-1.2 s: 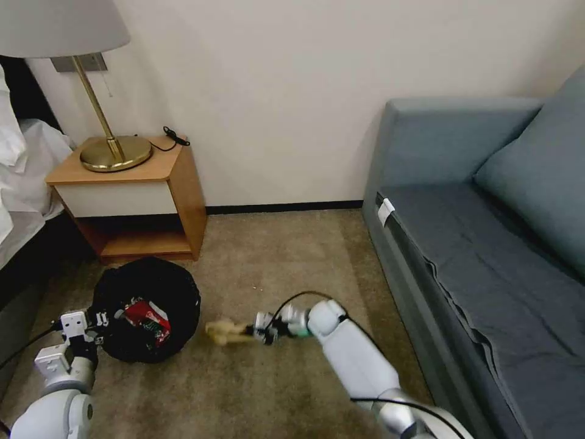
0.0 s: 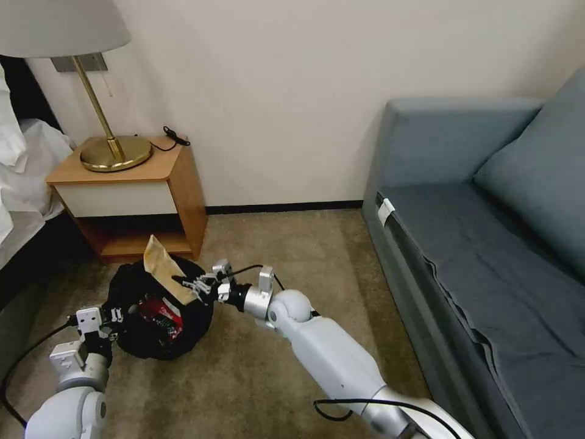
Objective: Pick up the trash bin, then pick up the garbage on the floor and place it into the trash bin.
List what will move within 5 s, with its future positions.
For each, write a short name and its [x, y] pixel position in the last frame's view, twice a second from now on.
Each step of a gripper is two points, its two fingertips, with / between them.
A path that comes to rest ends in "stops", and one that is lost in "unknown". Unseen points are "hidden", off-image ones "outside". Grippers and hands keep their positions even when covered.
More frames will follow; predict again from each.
trash bin with black liner: [160, 308] [170, 308] [171, 307] [153, 302] [146, 307] [146, 319] [144, 324] stops
brown paper bag: [167, 271] [172, 287] [167, 312] [151, 320] [144, 325] [144, 336] [143, 341] stops
robot's left gripper: [116, 298]/[118, 298] [131, 299]/[133, 299] [130, 300]/[132, 300] [110, 295]/[112, 295] [98, 311]/[100, 309] [99, 330]/[101, 328] [65, 346]/[91, 328] [0, 325]/[62, 303] [91, 278]/[140, 277] [114, 272]/[159, 272] [113, 273]/[158, 272]
robot's right gripper: [177, 279]/[177, 279] [187, 290]/[183, 294] [194, 285]/[179, 302] [260, 248]/[239, 266] [286, 244]/[263, 257] [283, 246]/[260, 261] [281, 248]/[258, 263] [291, 247]/[266, 257] [304, 247]/[277, 250] stops

